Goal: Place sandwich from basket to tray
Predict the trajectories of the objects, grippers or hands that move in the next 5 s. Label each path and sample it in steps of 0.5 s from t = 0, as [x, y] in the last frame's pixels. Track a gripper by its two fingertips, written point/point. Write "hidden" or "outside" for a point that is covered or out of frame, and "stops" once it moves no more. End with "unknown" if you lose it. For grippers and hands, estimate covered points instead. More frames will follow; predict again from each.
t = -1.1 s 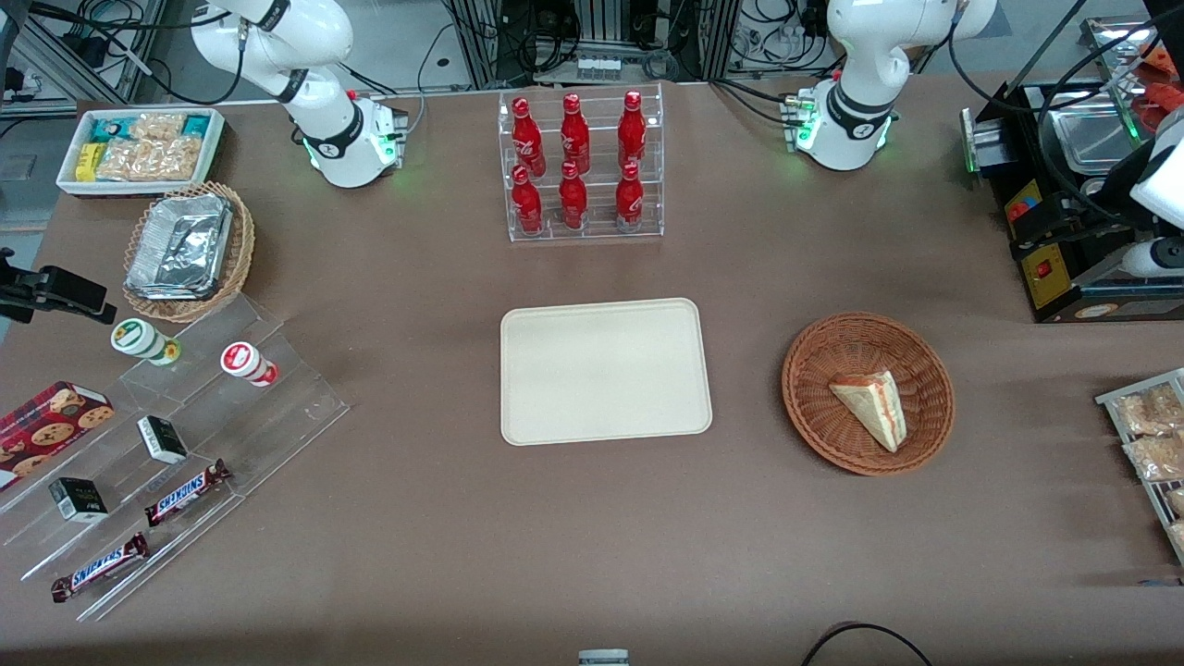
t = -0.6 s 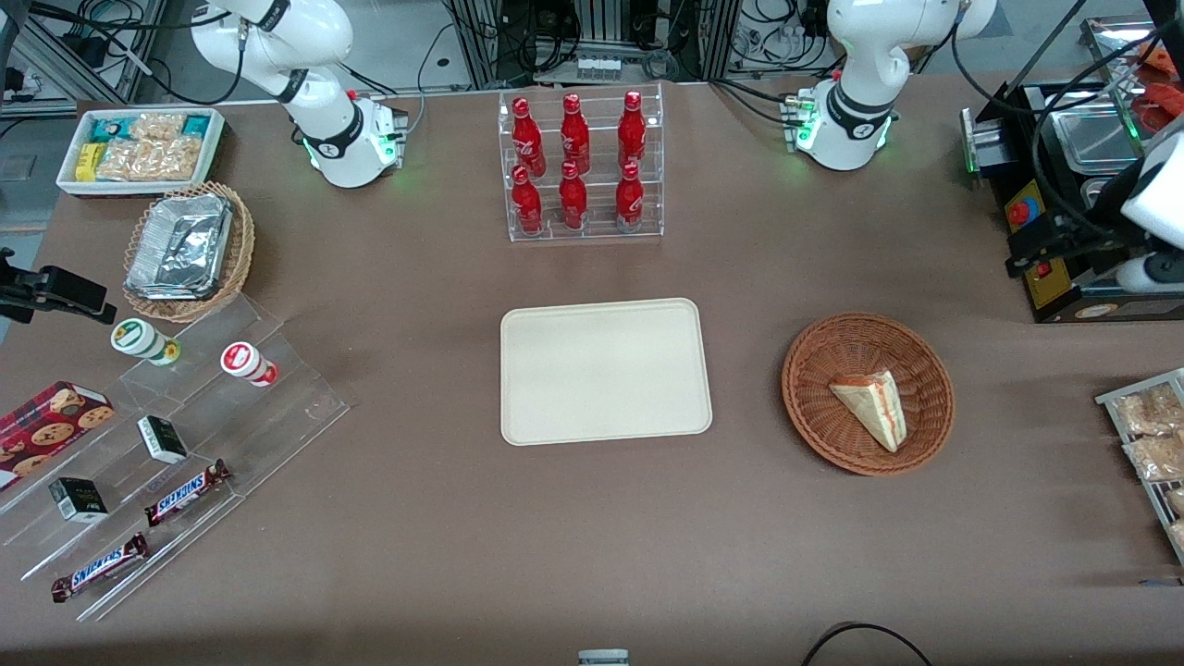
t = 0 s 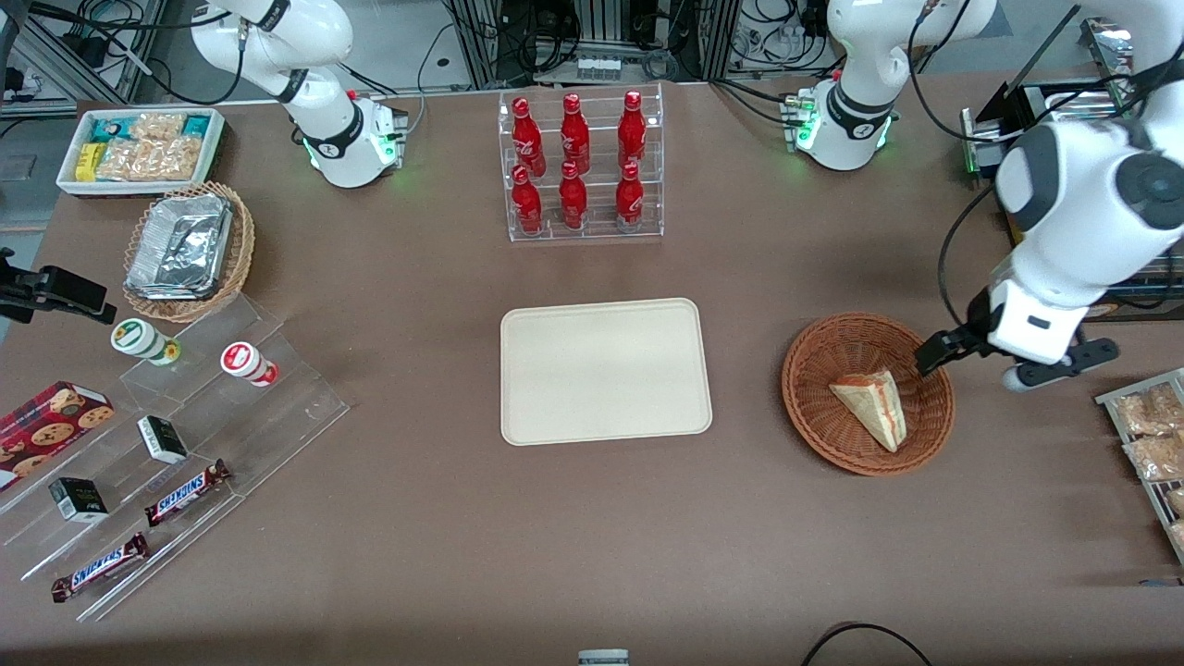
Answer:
triangular sandwich: [873, 405] [873, 405] [873, 405] [880, 405] [867, 379] [749, 352] [641, 358] [609, 366] stops
gripper: [924, 370]/[979, 352] [874, 388]/[917, 364] [860, 401]/[896, 380] [871, 405]/[884, 397] [887, 356]/[897, 352] [737, 319]/[748, 317] [626, 331]/[636, 331] [600, 348]/[609, 348] [600, 352]/[608, 352] [588, 349]/[619, 348] [608, 321]/[667, 316]

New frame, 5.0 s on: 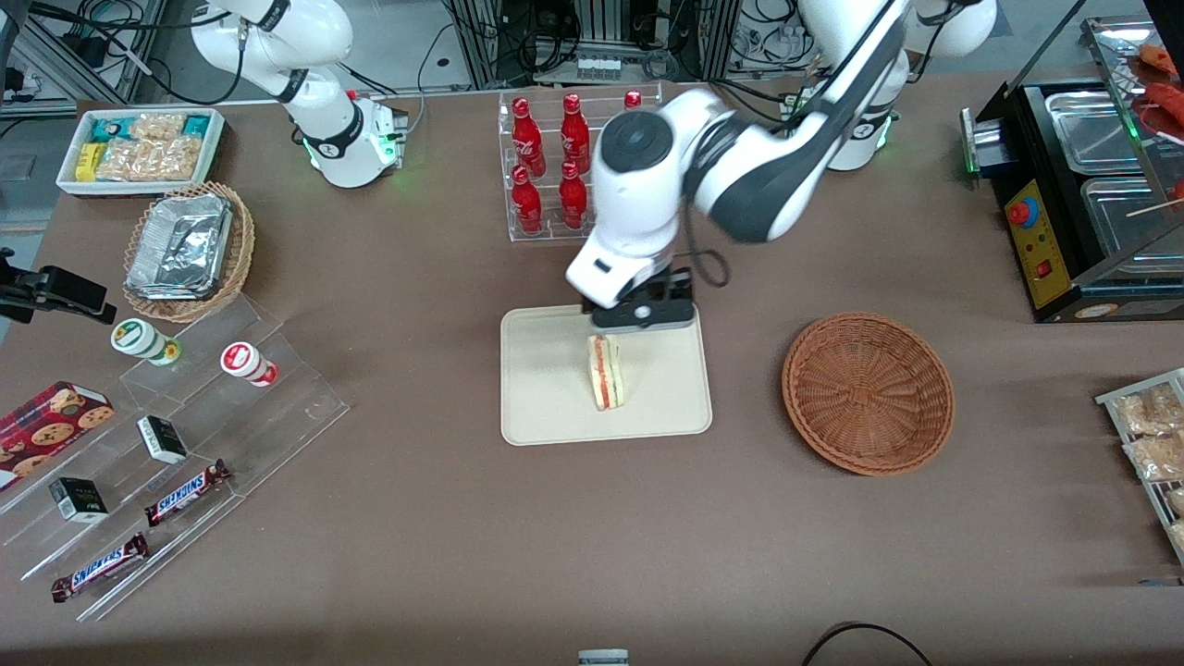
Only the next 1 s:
gripper: [608, 321]/[667, 316] [750, 289]/[822, 279] [905, 258]/[986, 257]

